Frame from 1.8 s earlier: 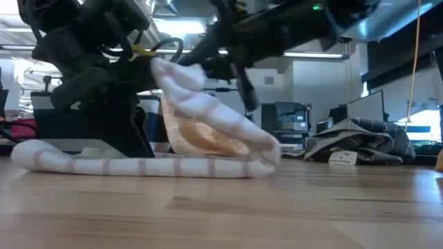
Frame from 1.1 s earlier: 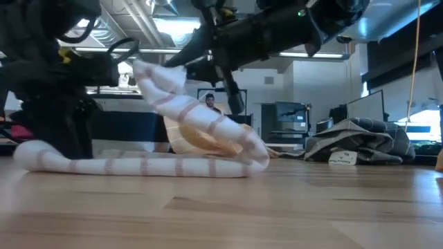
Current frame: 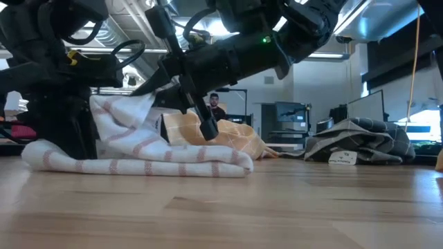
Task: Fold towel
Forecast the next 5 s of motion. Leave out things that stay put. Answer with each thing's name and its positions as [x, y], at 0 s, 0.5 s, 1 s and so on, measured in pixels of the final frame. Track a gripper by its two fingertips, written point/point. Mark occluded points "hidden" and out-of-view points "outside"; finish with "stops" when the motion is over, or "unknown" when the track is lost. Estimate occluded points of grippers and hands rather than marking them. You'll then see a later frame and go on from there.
white towel with red stripes: [137, 149] [118, 154] [116, 156] [115, 158] [118, 158] [116, 157] [73, 158] [73, 158] [55, 155] [38, 153] [39, 153]
robot's left gripper: [88, 164]/[77, 166] [53, 125]/[39, 122] [104, 91]/[95, 84] [71, 161]/[60, 162] [153, 81]/[143, 72] [129, 165]/[130, 168] [67, 132]/[75, 128] [82, 137]/[62, 138] [33, 164]/[25, 170] [18, 138]/[8, 144] [174, 35]/[172, 23]
robot's right gripper: [128, 85]/[130, 90] [115, 63]/[130, 92] [124, 63]/[140, 90] [162, 152]/[173, 154] [250, 63]/[247, 75] [242, 74]/[243, 86] [231, 74]/[231, 78] [228, 63]/[226, 71] [232, 58]/[228, 72] [233, 60]/[229, 72] [268, 81]/[258, 88]

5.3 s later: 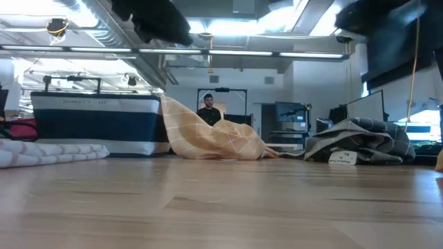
yellow waffle towel: [440, 162] [428, 135] [416, 108] [366, 102] [290, 111] [278, 127] [287, 139] [283, 143] [283, 145] [285, 145] [287, 145]
robot's left gripper: [190, 43]/[188, 32] [193, 51]/[192, 42] [195, 55]/[194, 46] [194, 53]/[192, 41] [158, 94]/[154, 89] [153, 99]/[152, 97] [189, 113]/[191, 111] [193, 163]/[194, 162] [195, 133]/[195, 132] [187, 164]/[186, 166] [194, 166]/[194, 166]
robot's right gripper: [429, 45]/[384, 61] outside outside [279, 6]/[279, 6] outside outside [311, 70]/[311, 70] [277, 80]/[277, 80] [284, 85]/[284, 85] stops

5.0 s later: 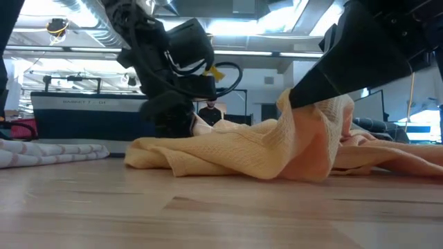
yellow waffle towel: [287, 145] [275, 141] [262, 139] [251, 141] [250, 143] [243, 130] [229, 104] [233, 92] [253, 90] [247, 114] [249, 125]
robot's left gripper: [194, 166]/[194, 166] [190, 93]/[190, 93] [83, 82]/[83, 82] [71, 124]/[60, 123] [73, 145]/[48, 148] [64, 132]/[62, 132] outside outside outside outside outside
robot's right gripper: [285, 86]/[285, 86] [280, 82]/[280, 82] [272, 82]/[272, 82] [271, 79]/[271, 79] [272, 79]/[272, 79] [271, 78]/[271, 78] outside outside outside [341, 18]/[337, 29] [383, 127]/[374, 123]

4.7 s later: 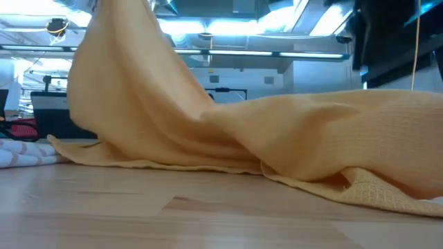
yellow waffle towel: [242, 124] [253, 125] [260, 126] [260, 126] [263, 128] [263, 128] [265, 130] [267, 131] [268, 131] stops
robot's left gripper: outside outside outside outside outside outside outside [187, 6]/[187, 6] [191, 2]/[191, 2] [197, 3]/[197, 3] [143, 38]/[139, 33]
robot's right gripper: [367, 58]/[358, 62] [378, 115]/[363, 126] outside/[348, 44] outside outside outside outside outside outside/[192, 10] outside [292, 38]/[292, 38]

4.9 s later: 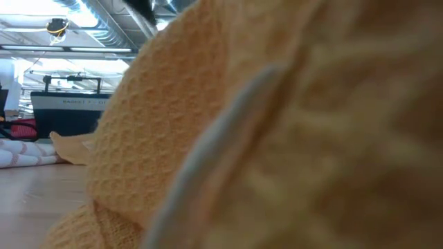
yellow waffle towel: [270, 133] [274, 133] [277, 133] [277, 133] [270, 130] [249, 111] [263, 97] [276, 92] [271, 91] [255, 88] [233, 107]
robot's left gripper: [155, 25]/[152, 20] [133, 94]/[132, 96] [114, 139]/[117, 142] [122, 145]/[122, 146] [154, 16]/[154, 16] outside outside outside outside outside outside
robot's right gripper: [272, 28]/[272, 28] [341, 70]/[341, 70] [335, 63]/[335, 63] [331, 59]/[331, 59] outside outside outside outside outside outside outside

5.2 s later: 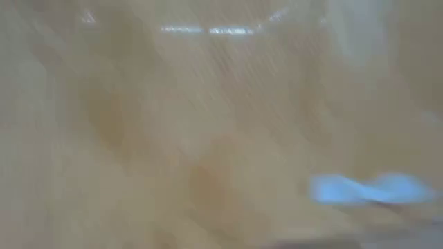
yellow waffle towel: [221, 121] [221, 128] [221, 137] [221, 147] [224, 151] [223, 151] [221, 149] [220, 151] [218, 147] [218, 138] [218, 149]
robot's left gripper: outside outside outside outside [117, 8]/[117, 8] [124, 5]/[124, 5] outside outside [69, 15]/[69, 14] [39, 36]/[38, 36] [4, 44]/[4, 44]
robot's right gripper: outside outside outside outside [335, 14]/[335, 14] [333, 7]/[333, 7] [333, 30]/[333, 29] [328, 50]/[328, 50] [350, 36]/[350, 36] [398, 15]/[397, 15] outside

